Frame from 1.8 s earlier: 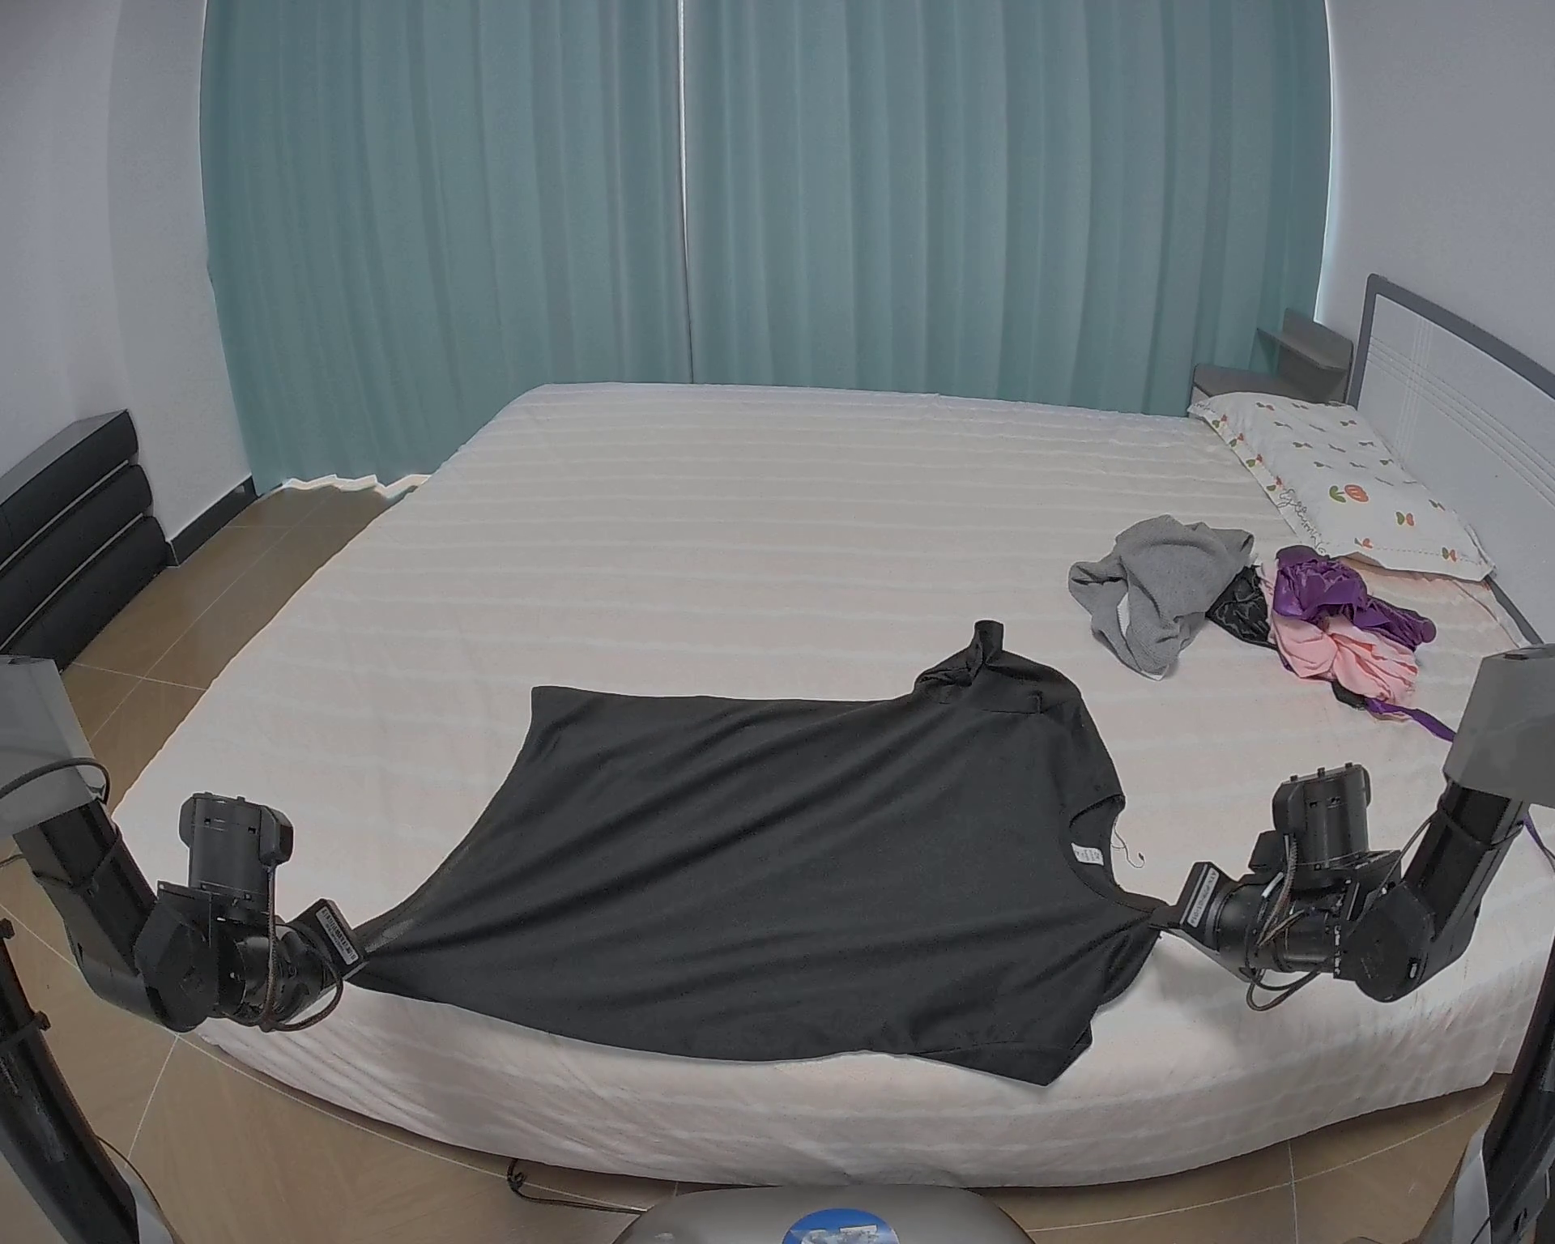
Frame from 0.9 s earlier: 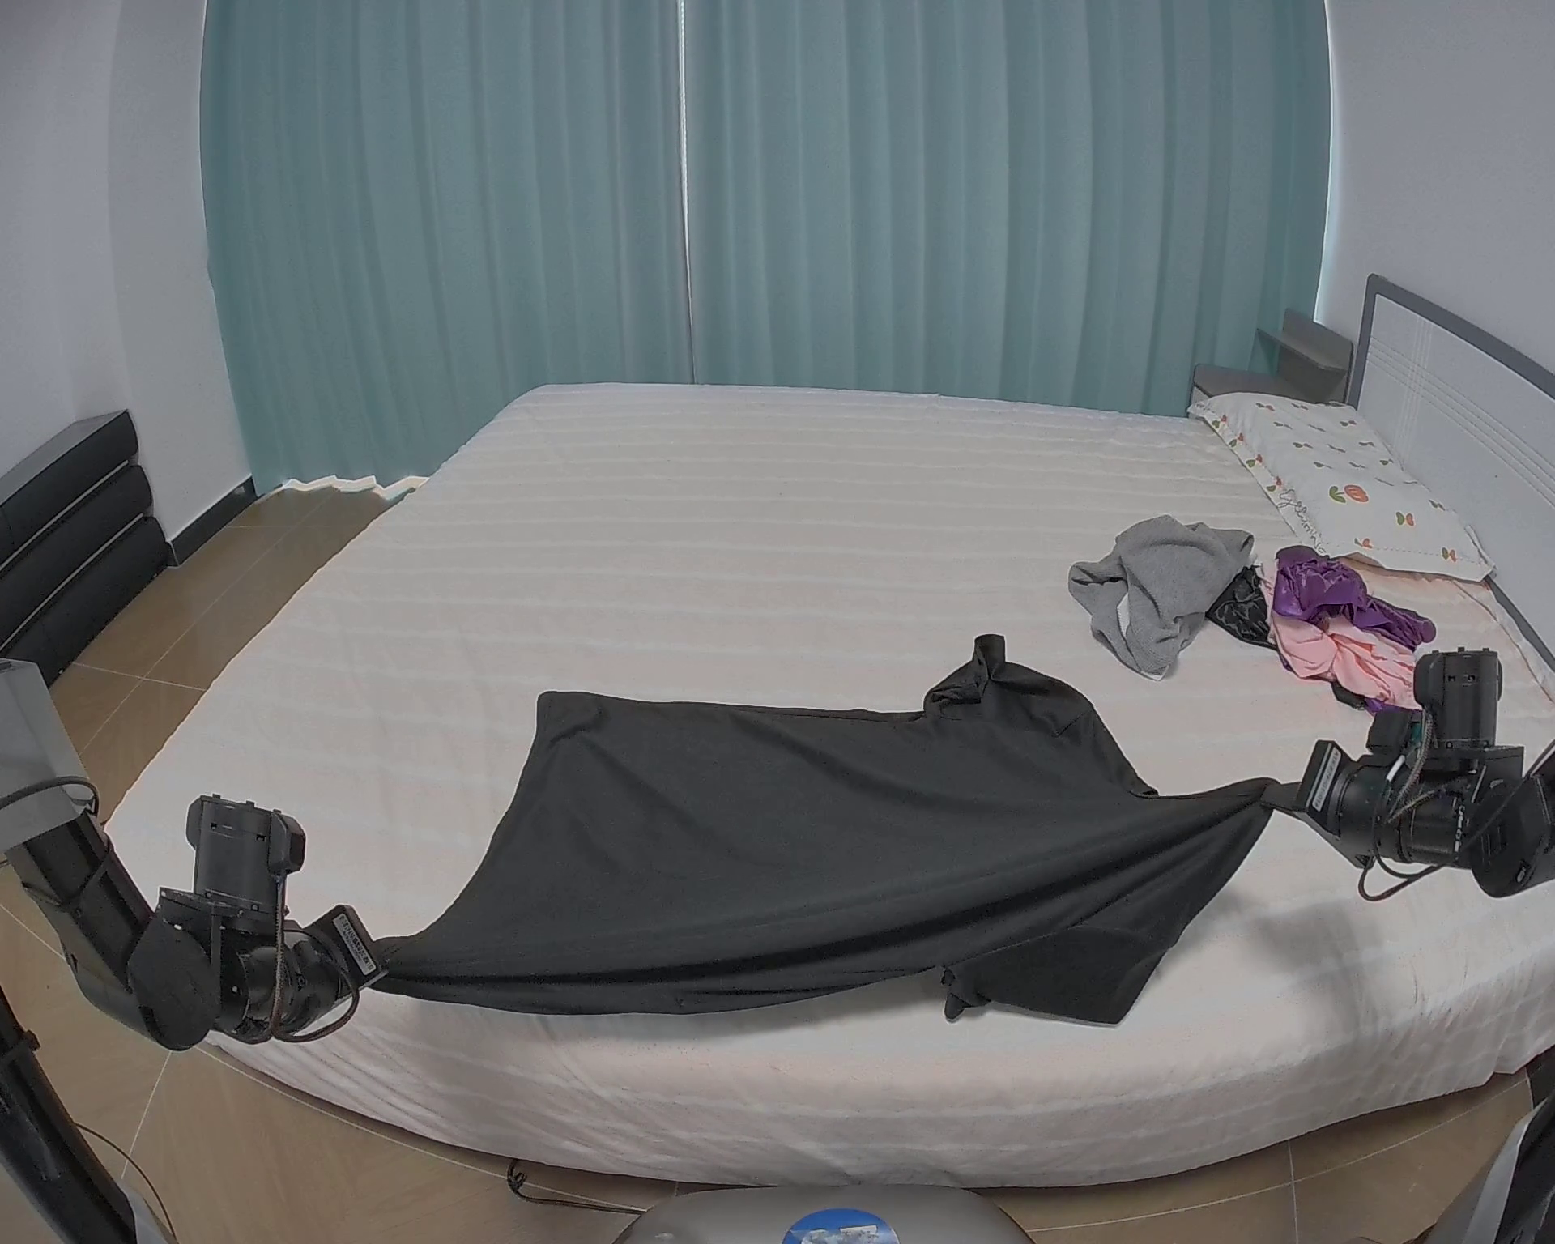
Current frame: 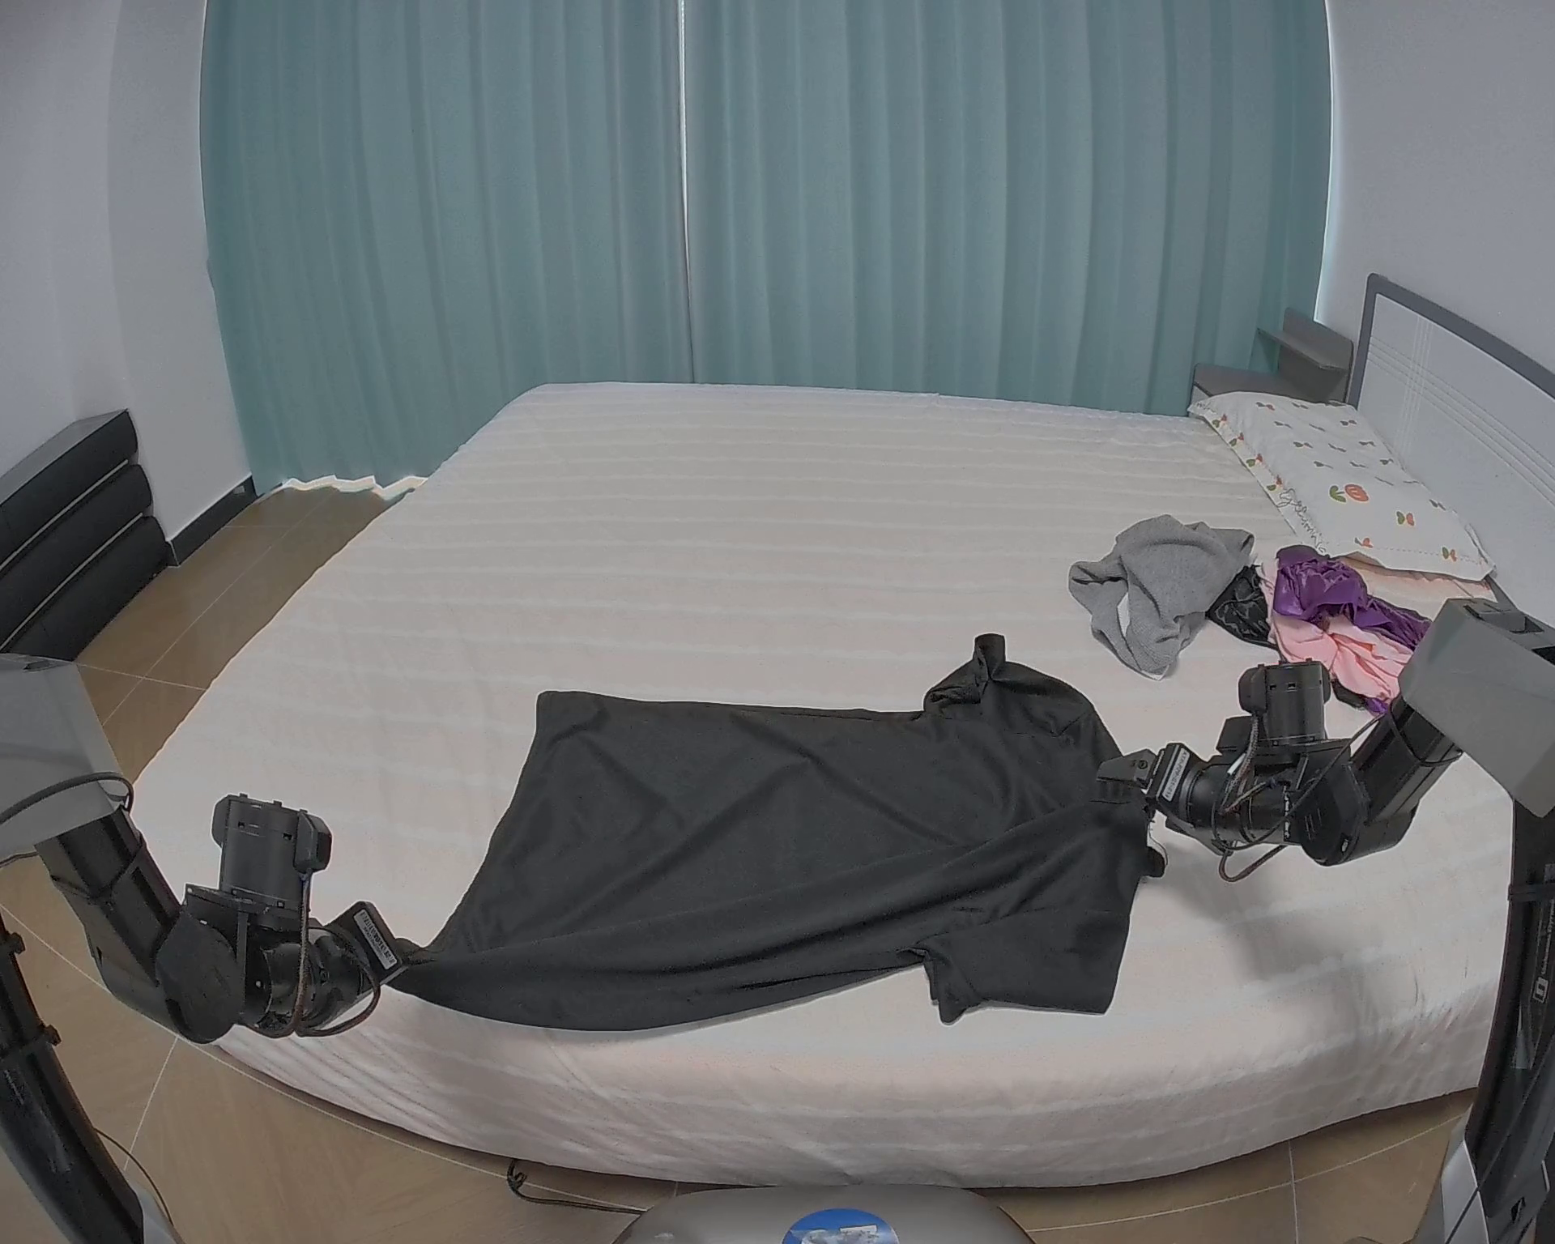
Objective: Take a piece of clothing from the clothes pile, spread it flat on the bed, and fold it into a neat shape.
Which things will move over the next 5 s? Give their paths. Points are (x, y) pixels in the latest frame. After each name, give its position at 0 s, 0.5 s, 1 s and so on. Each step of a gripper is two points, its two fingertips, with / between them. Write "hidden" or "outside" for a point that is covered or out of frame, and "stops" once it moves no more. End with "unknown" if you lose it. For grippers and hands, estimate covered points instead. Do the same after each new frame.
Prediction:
black T-shirt: (812, 850) (812, 850) (812, 850) (813, 852) (818, 862) (824, 878) (831, 894) (833, 897) (834, 901) (836, 904) (838, 914)
robot's left gripper: (379, 969)/(384, 966) (379, 973)/(384, 969) (379, 974)/(383, 971) (381, 976)/(386, 972) (377, 972)/(382, 969) (385, 985)/(390, 982) (388, 993)/(393, 990) (389, 993)/(394, 991) (390, 998)/(395, 995) (388, 1029)/(393, 1027) (390, 1067)/(411, 1060)
robot's right gripper: (1105, 775)/(1170, 824) (1079, 920)/(1155, 957) (1042, 964)/(1123, 995) (1088, 982)/(1092, 984) (1165, 1004)/(1169, 1006) (1224, 1052)/(1228, 1052) (1168, 1028)/(1242, 1033) (1143, 983)/(1215, 996) (1184, 1008)/(1190, 1009) (1222, 1043)/(1227, 1043) (1232, 1033)/(1241, 1033)

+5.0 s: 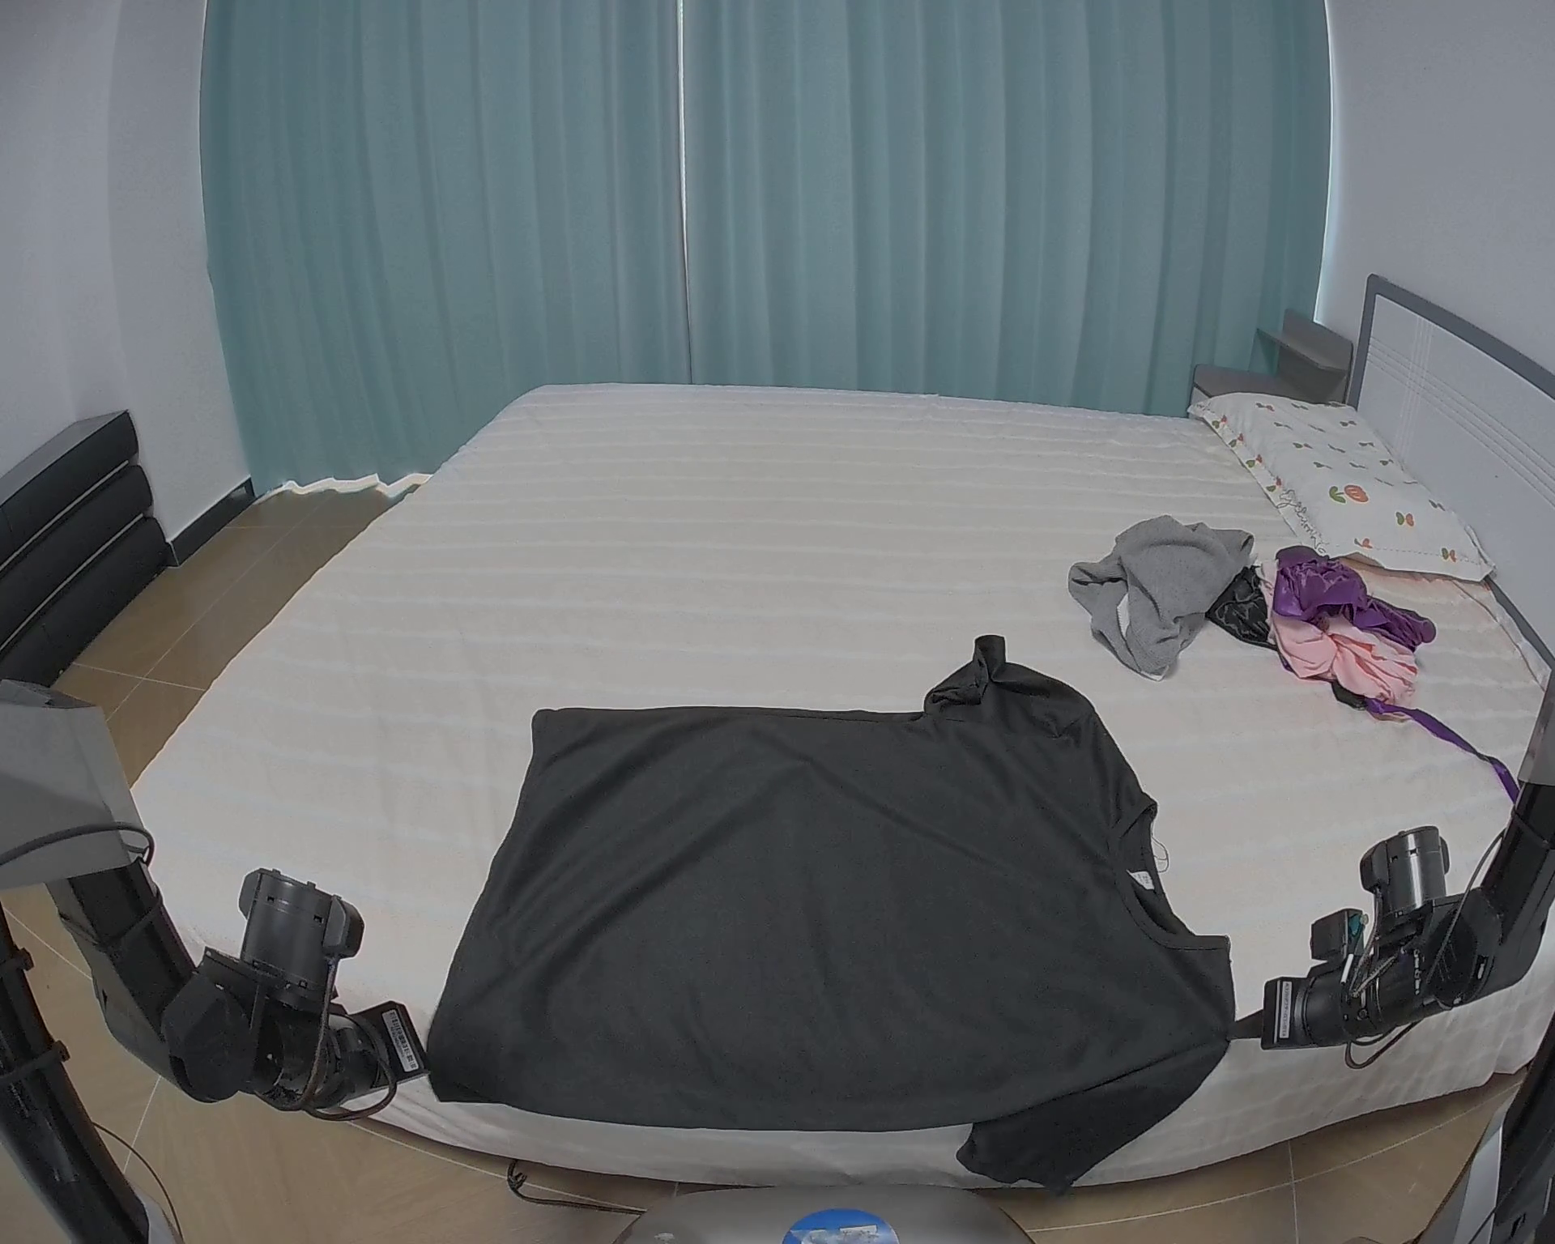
black T-shirt: (838, 914) (838, 914) (832, 914) (858, 915) (868, 952) (868, 982) (860, 988) (846, 993) stops
robot's left gripper: (390, 1067)/(411, 1060) (361, 1048)/(456, 1006) (360, 996)/(443, 935) (358, 994)/(439, 931) (376, 999)/(457, 934) (385, 1006)/(466, 939) (404, 1009)/(488, 944) (425, 892)/(504, 818) (463, 775)/(535, 711) (504, 789)/(573, 733) (528, 779)/(548, 762)
robot's right gripper: (1232, 1033)/(1241, 1033) (1175, 928)/(1245, 964) (1145, 880)/(1208, 932) (1120, 838)/(1186, 894) (1111, 832)/(1170, 899) (1109, 838)/(1167, 905) (1104, 841)/(1164, 907) (1102, 844)/(1162, 909) (1099, 854)/(1159, 918) stops

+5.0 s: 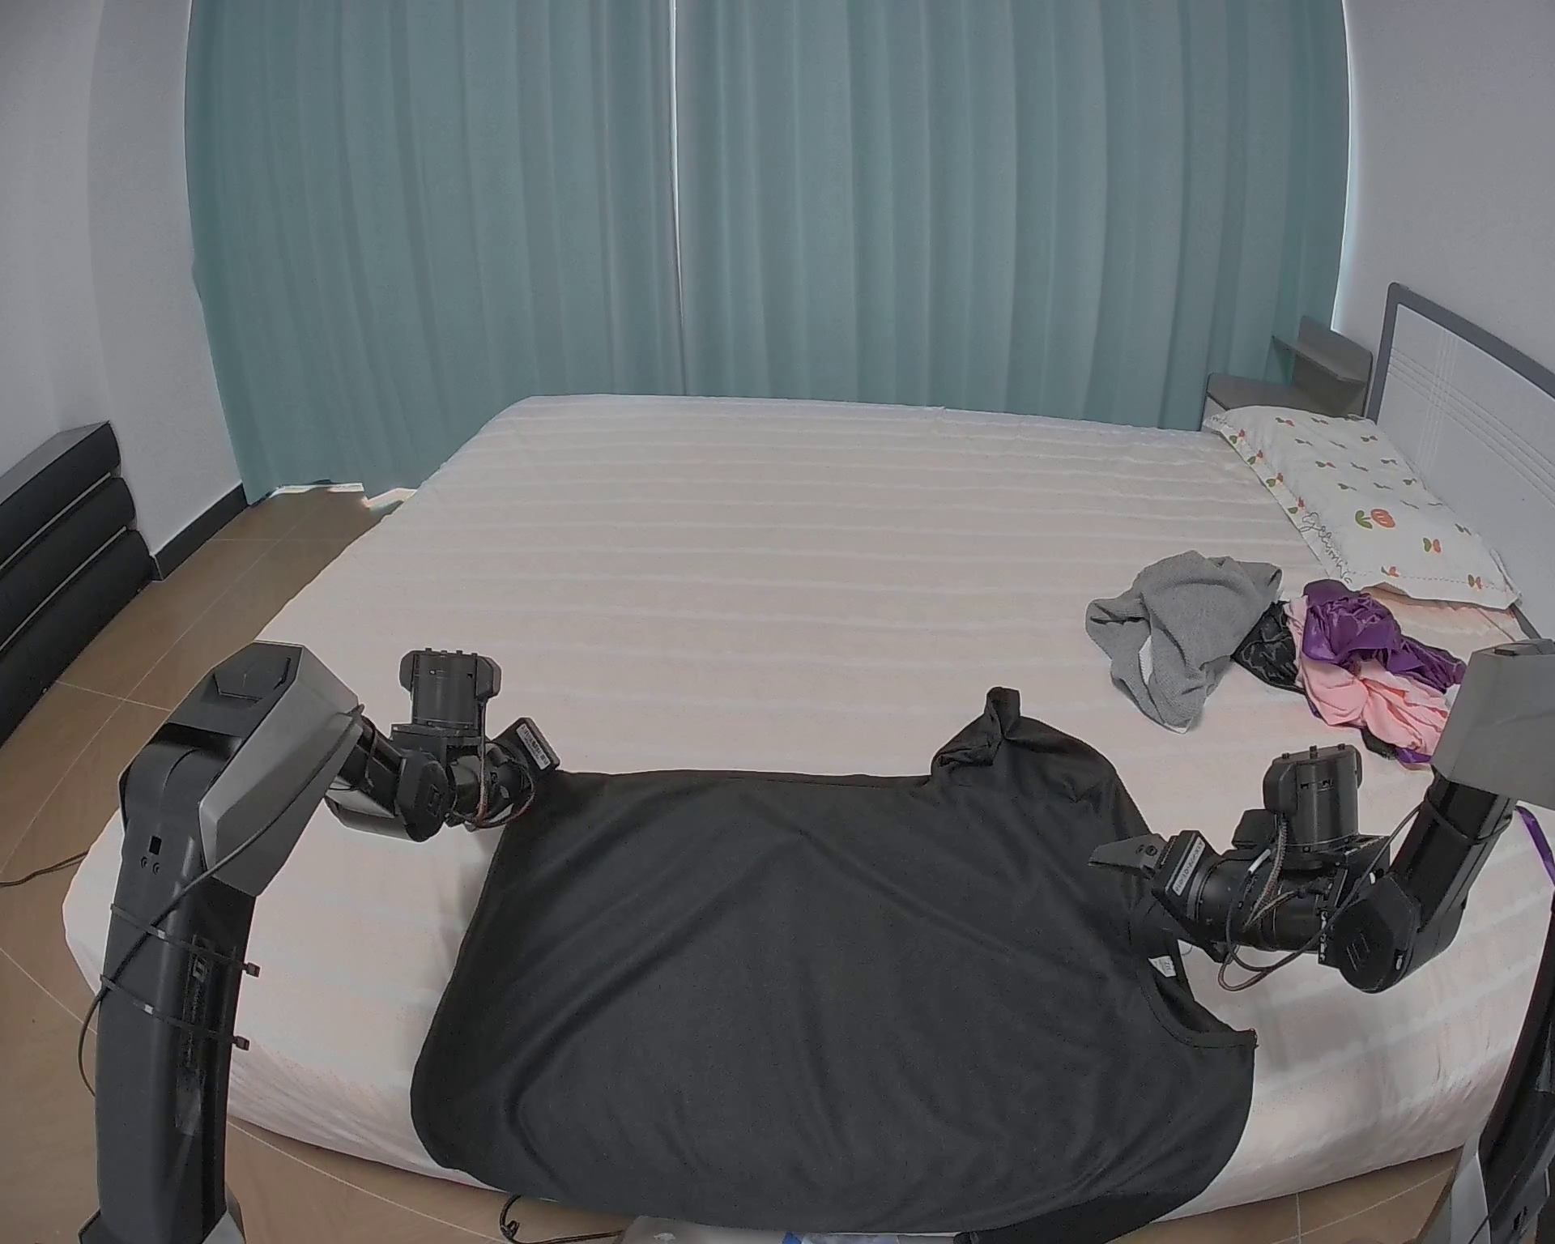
black T-shirt: (836, 996) (833, 991) (831, 989) (831, 989) (833, 974) (828, 947) (829, 954) (831, 967) (831, 967) (831, 963) (827, 901)
robot's left gripper: (528, 779)/(548, 762) (518, 738)/(522, 734) (513, 727)/(517, 723) (506, 731)/(510, 727) (501, 717)/(505, 713) (483, 663)/(487, 658) (498, 692)/(504, 685) (474, 746)/(529, 679) (440, 817)/(500, 741) (428, 961)/(492, 877) (424, 995)/(488, 913)
robot's right gripper: (1096, 860)/(1157, 922) (1091, 786)/(1149, 855) (1089, 729)/(1150, 782) (1071, 749)/(1114, 779) (1122, 716)/(1126, 719) (1137, 623)/(1141, 627) (1109, 681)/(1116, 686) (1088, 677)/(1146, 727) (1126, 758)/(1182, 822) (1136, 868)/(1189, 940) (1135, 909)/(1187, 974)

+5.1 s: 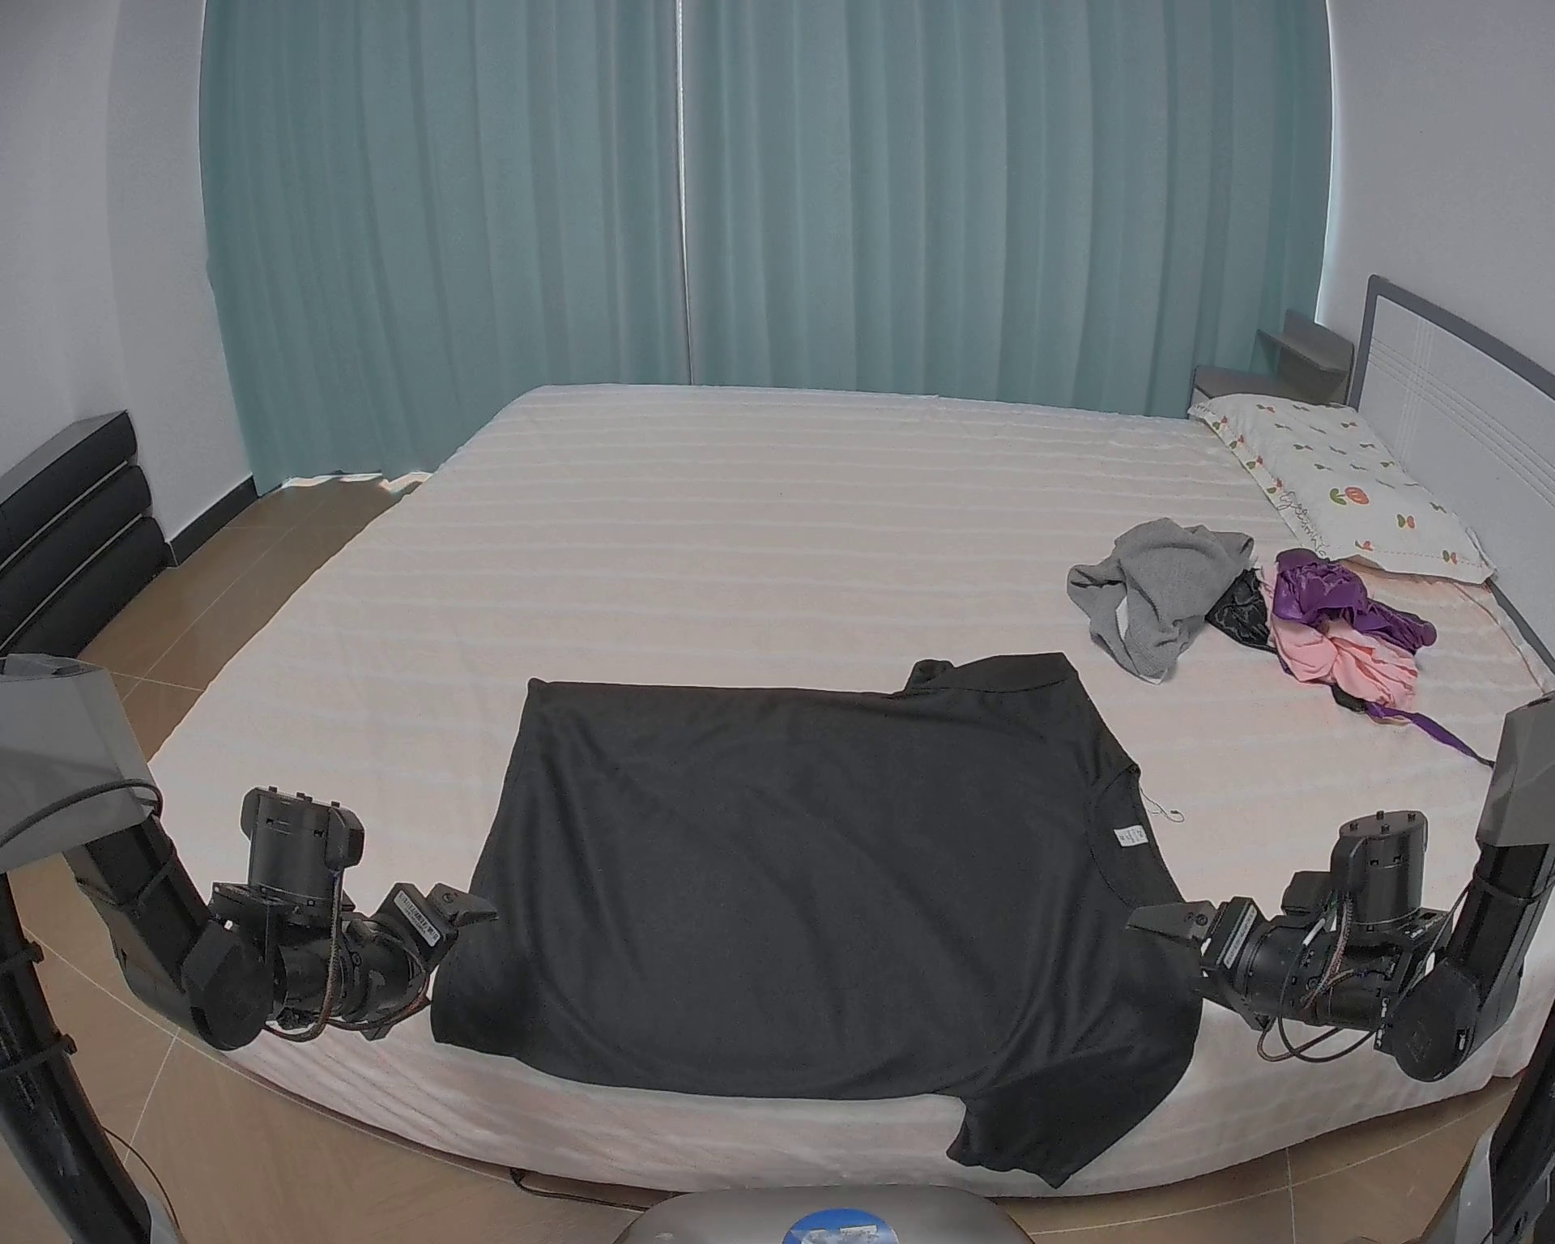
black T-shirt: (826, 887) (825, 877) (824, 867) (824, 865) (826, 863) (831, 855) stops
robot's left gripper: (425, 997)/(489, 915) (429, 1002)/(493, 920) (431, 1006)/(495, 926) (432, 1009)/(496, 928) (431, 1009)/(495, 929) (431, 1008)/(495, 927) (431, 1008)/(495, 927) (431, 1010)/(495, 929) (431, 1010)/(494, 929) (429, 1009)/(494, 929) (427, 1005)/(513, 963)
robot's right gripper: (1134, 920)/(1189, 981) (1131, 951)/(1192, 997) (1136, 982)/(1203, 1014) (1129, 972)/(1191, 1005) (1173, 966)/(1177, 968) (1183, 886)/(1186, 888) (1141, 852)/(1187, 884) (1135, 932)/(1200, 957) (1115, 966)/(1180, 989) (1124, 972)/(1146, 980) (1141, 980)/(1144, 982)

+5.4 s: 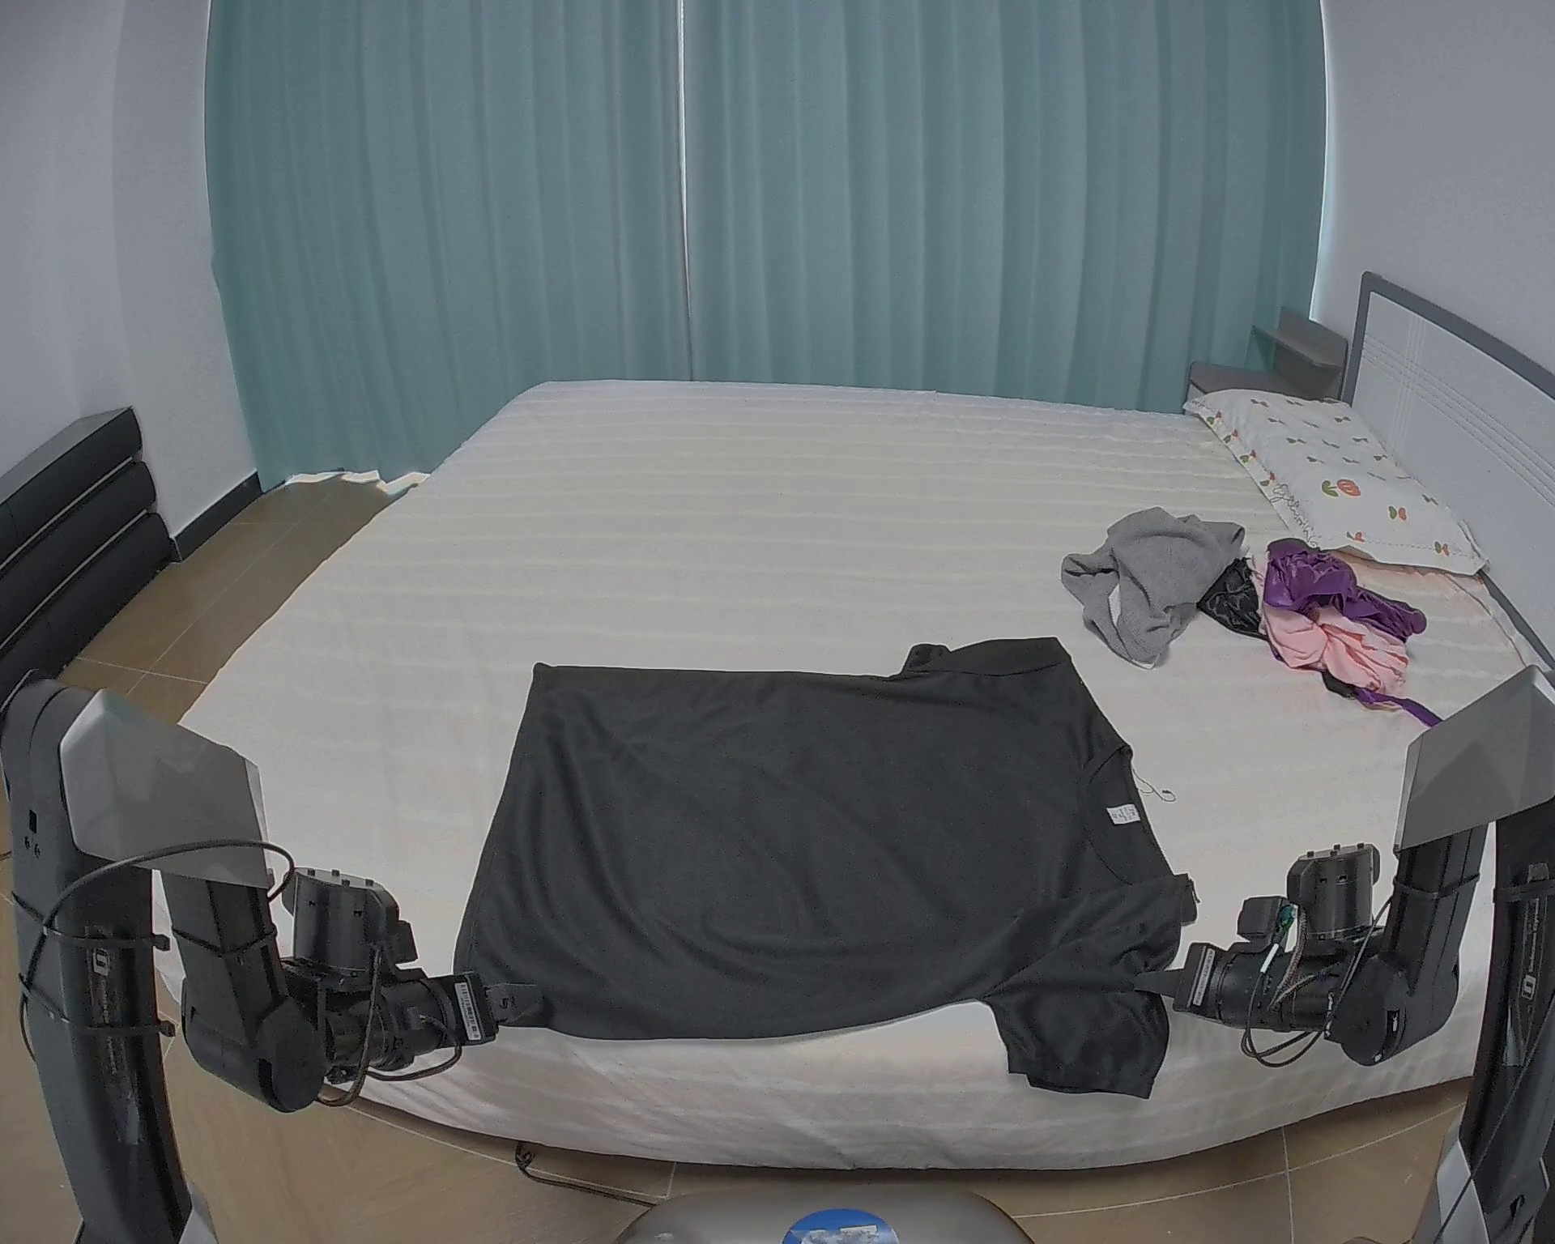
black T-shirt: (831, 850) (831, 850) (831, 849) (831, 845) (831, 846) (833, 861) (839, 883) (846, 905) (848, 928) (845, 935) (848, 892)
robot's left gripper: (443, 1006)/(535, 994) (459, 996)/(548, 983) (480, 999)/(485, 998) (461, 978)/(466, 977) (436, 960)/(441, 957) (423, 987)/(428, 985) (414, 1017)/(419, 1016) (407, 1054)/(412, 1054) (400, 1092)/(405, 1093) (390, 1107)/(396, 1107) (391, 1002)/(396, 1001)
robot's right gripper: (1139, 982)/(1143, 984) (1138, 977)/(1142, 979) (1139, 978)/(1143, 979) (1150, 972)/(1153, 973) (1174, 990)/(1178, 991) (1196, 1018)/(1200, 1019) (1201, 1064)/(1205, 1064) (1219, 1087)/(1223, 1087) (1229, 1105)/(1234, 1105) (1234, 1102)/(1239, 1101) (1232, 1007)/(1236, 1007)

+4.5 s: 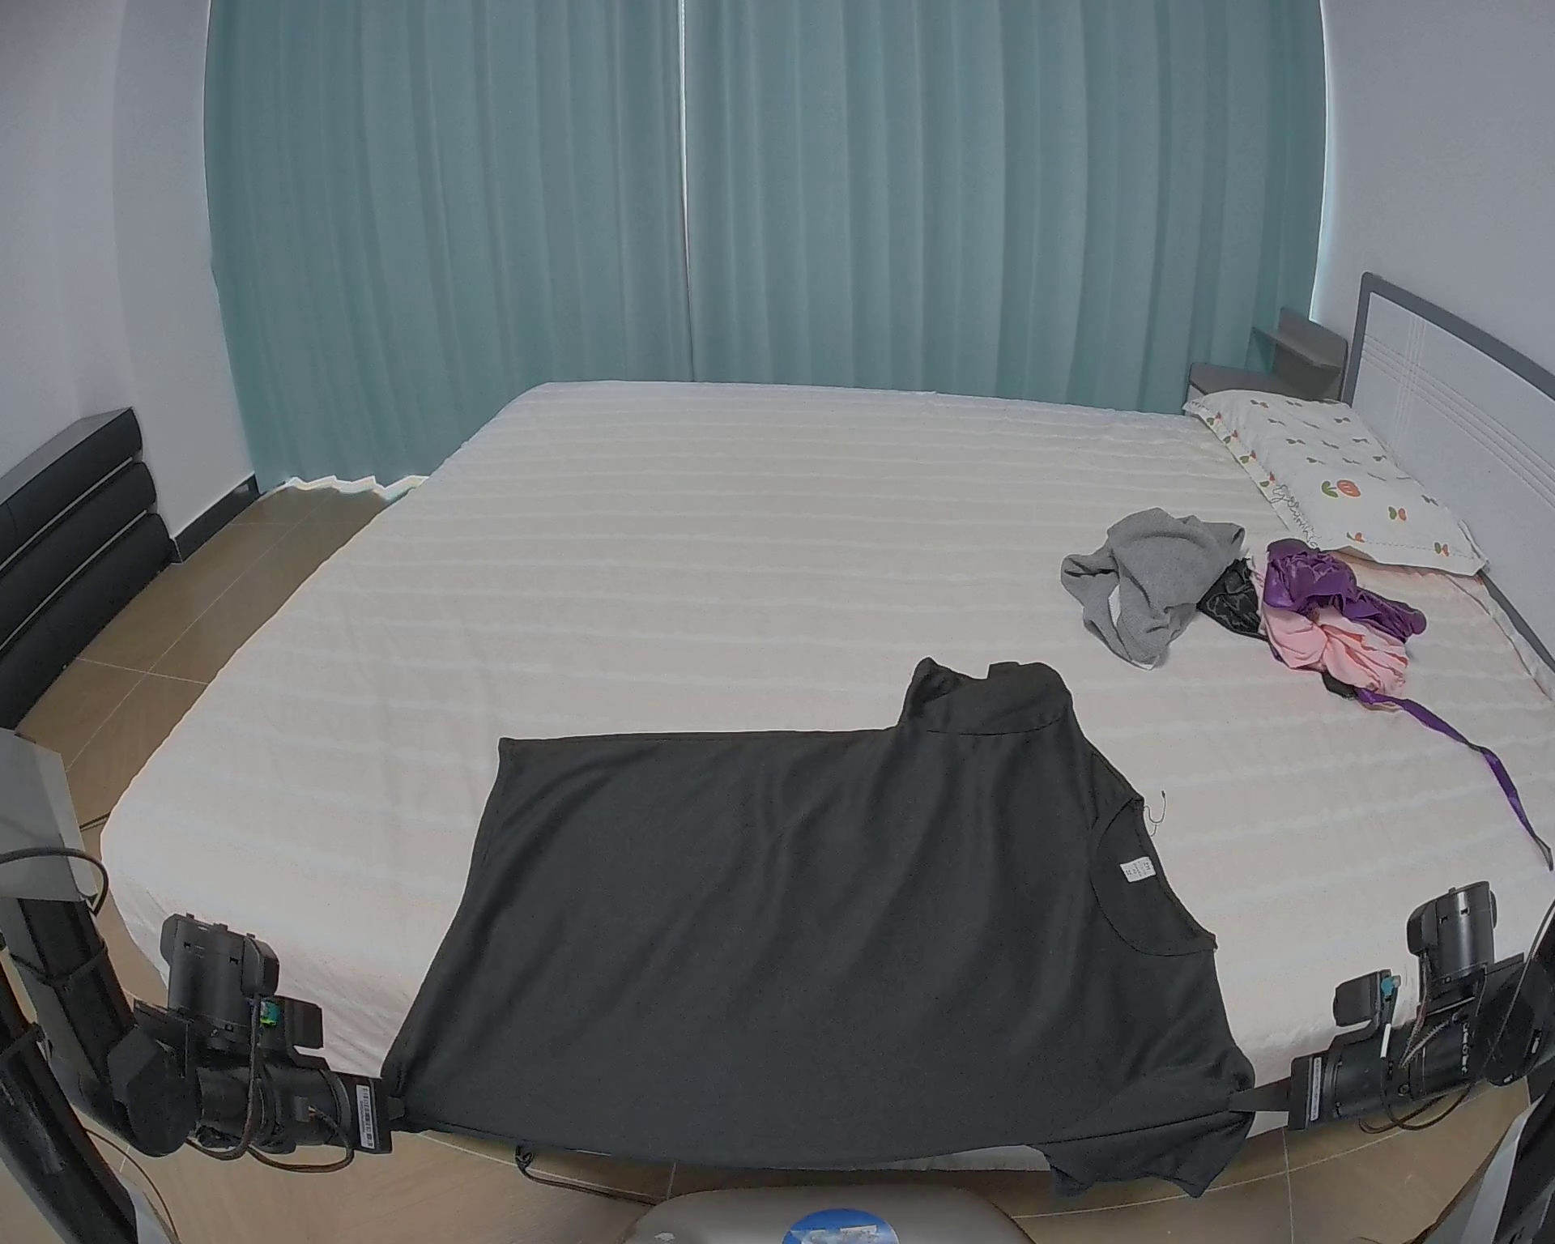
black T-shirt: (845, 935) (848, 892) (844, 879) (841, 874) (841, 872) (841, 872) (841, 872) (838, 889) (838, 935) (843, 938) (821, 940)
robot's left gripper: (390, 1107)/(396, 1107) (391, 1002)/(396, 1001) (414, 936)/(419, 934) (427, 905)/(432, 903) (447, 897)/(452, 894) (459, 913)/(475, 901) (422, 919)/(494, 855) (411, 899)/(470, 817) (415, 913)/(475, 830) (430, 929)/(494, 848) (461, 988)/(538, 915)
robot's right gripper: (1234, 1102)/(1239, 1101) (1232, 1007)/(1236, 1007) (1215, 938)/(1219, 939) (1190, 903)/(1194, 904) (1173, 898)/(1178, 899) (1142, 904)/(1167, 911) (1116, 885)/(1182, 913) (1118, 798)/(1173, 867) (1104, 820)/(1157, 885) (1101, 838)/(1155, 902) (1099, 845)/(1154, 908)

